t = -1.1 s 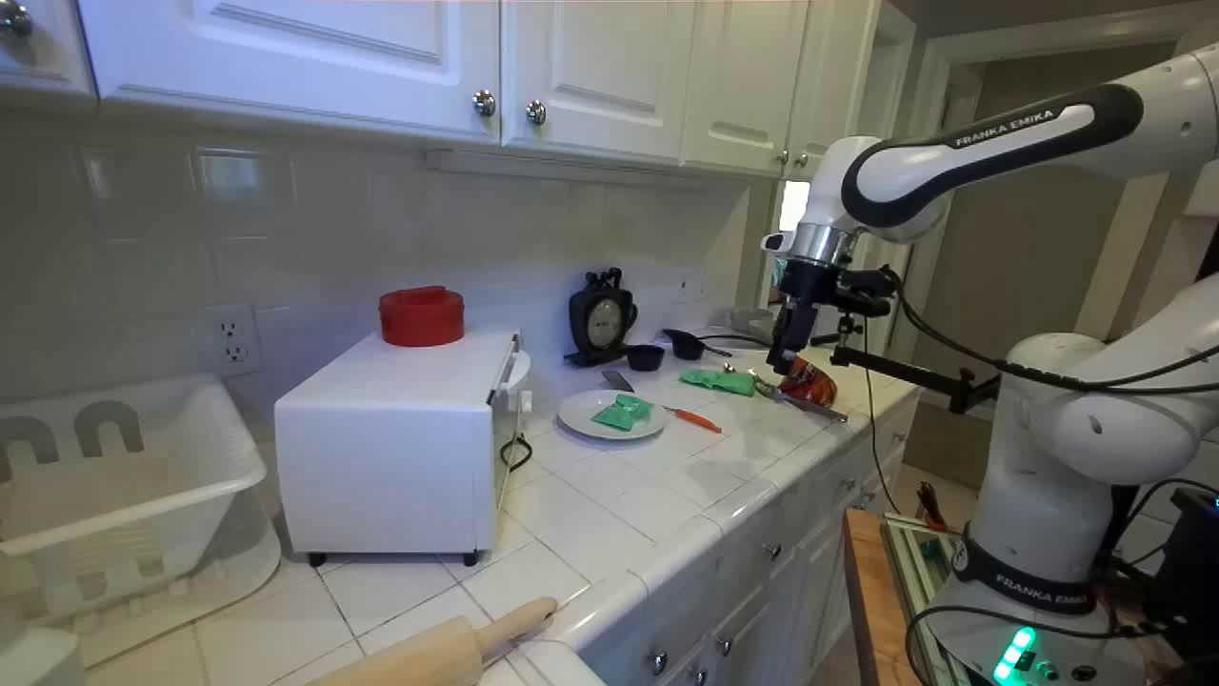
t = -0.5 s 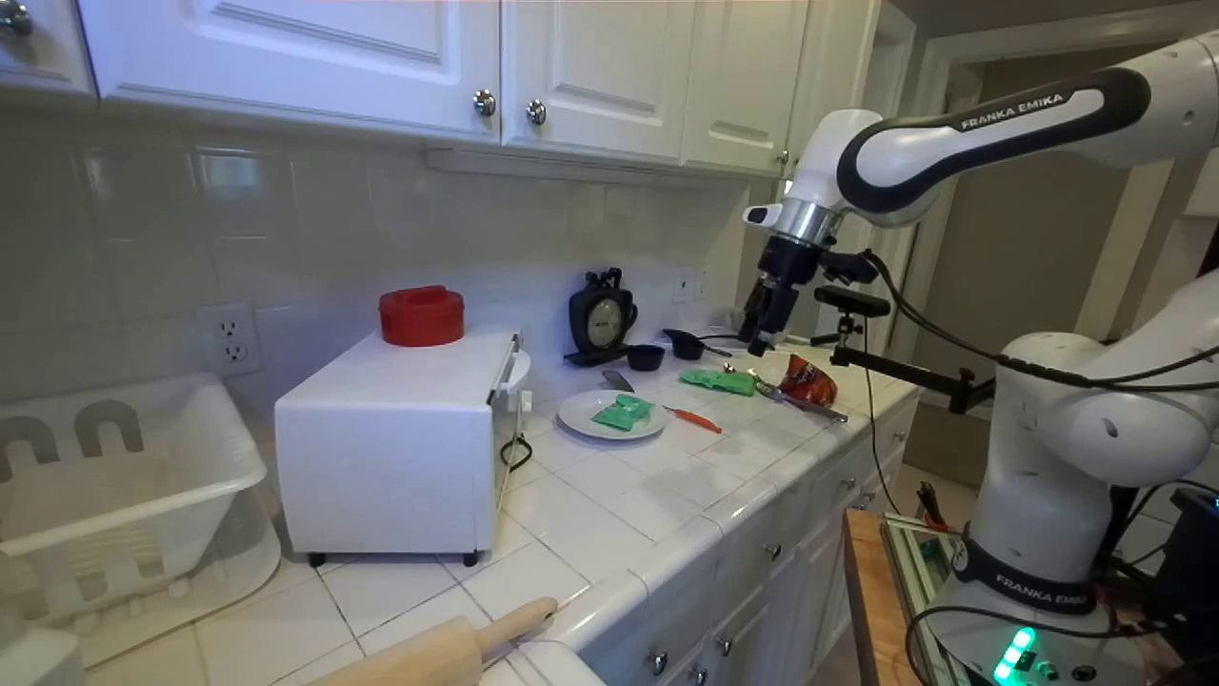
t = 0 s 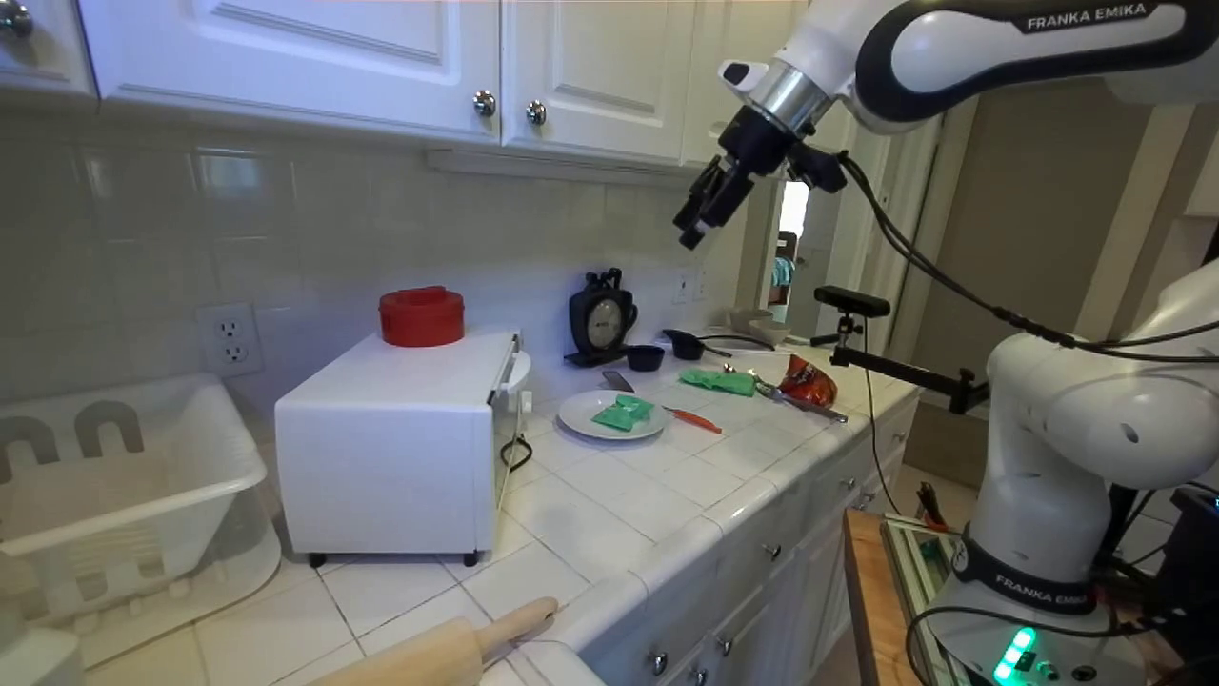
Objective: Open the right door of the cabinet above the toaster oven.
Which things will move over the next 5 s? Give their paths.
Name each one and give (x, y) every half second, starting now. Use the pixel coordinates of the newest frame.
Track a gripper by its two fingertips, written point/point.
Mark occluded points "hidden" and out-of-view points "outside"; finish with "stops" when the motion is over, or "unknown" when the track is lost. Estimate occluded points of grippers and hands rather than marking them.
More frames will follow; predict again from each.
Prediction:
gripper: (677, 224)/(682, 242) (625, 117)/(609, 126) (587, 112)/(546, 113) (592, 112)/(547, 111) (589, 117)/(540, 115) (576, 107)/(534, 104) (565, 112)/(528, 109) (555, 114)/(524, 112) (557, 112)/(522, 108) (543, 115)/(522, 113) (542, 115)/(523, 113)

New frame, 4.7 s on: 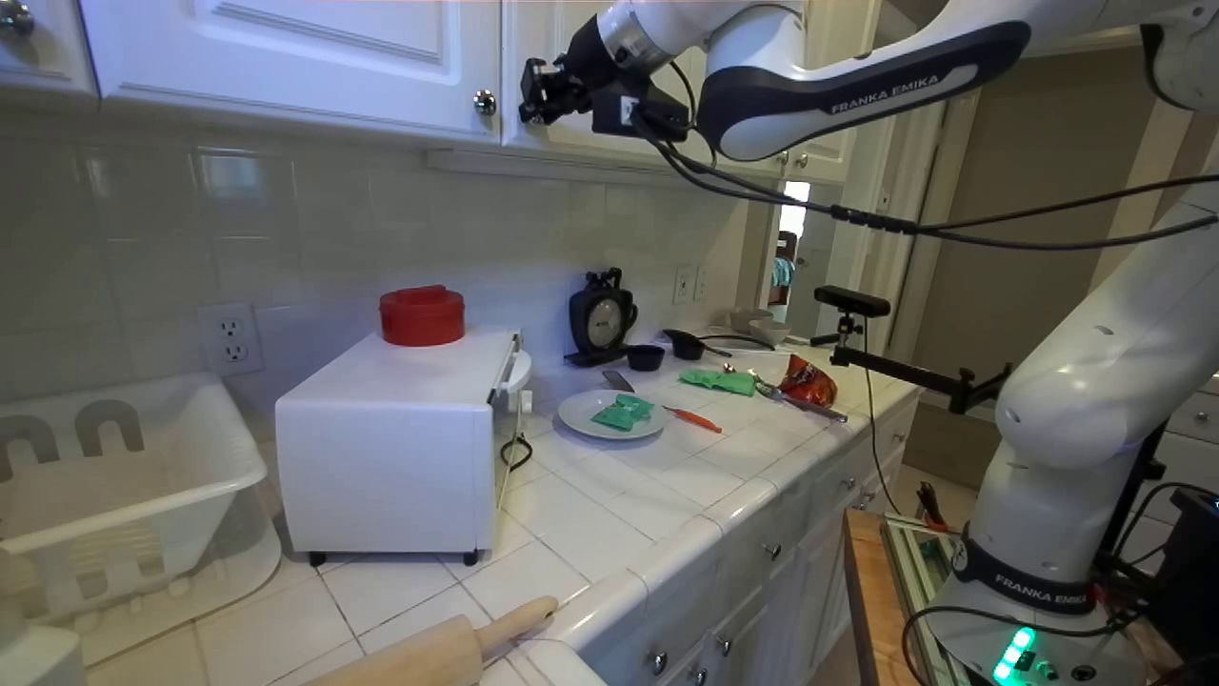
white cabinet door with metal knob: (594, 76) (600, 76) (605, 76) (628, 76) (653, 76) (682, 77) (710, 78) (738, 78) (760, 80) (778, 82) (783, 83)
gripper: (542, 115)/(522, 113) (543, 115)/(524, 113) (561, 114)/(544, 112) (600, 114)/(585, 112) (651, 116)/(641, 114) (699, 120)/(694, 117) (743, 124)/(745, 122) (787, 128)/(794, 128) (824, 123)/(844, 123) (875, 117)/(916, 117) (950, 79)/(992, 82)

